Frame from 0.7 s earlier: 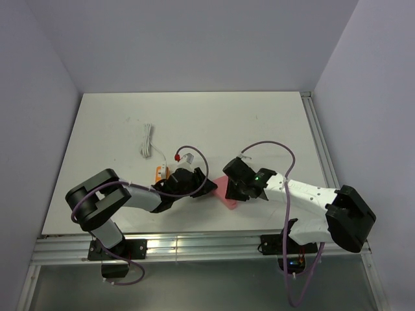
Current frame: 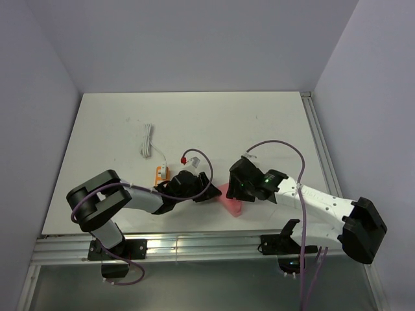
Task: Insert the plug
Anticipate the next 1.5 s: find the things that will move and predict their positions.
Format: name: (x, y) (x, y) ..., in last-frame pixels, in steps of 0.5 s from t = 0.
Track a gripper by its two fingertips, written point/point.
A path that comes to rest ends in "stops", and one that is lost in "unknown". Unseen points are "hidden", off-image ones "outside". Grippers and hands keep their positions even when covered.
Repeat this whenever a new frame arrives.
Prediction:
pink triangular socket: (231, 198) (230, 188) (228, 174) (226, 172)
blue plug: hidden (239, 177) (238, 159) (237, 157)
robot's left gripper: (214, 194)/(220, 192) (212, 184)/(219, 183) (208, 169)/(218, 167) (201, 168)/(215, 167)
robot's right gripper: (227, 195)/(239, 197) (235, 187)/(254, 191) (240, 186)/(260, 190) (240, 184)/(260, 188)

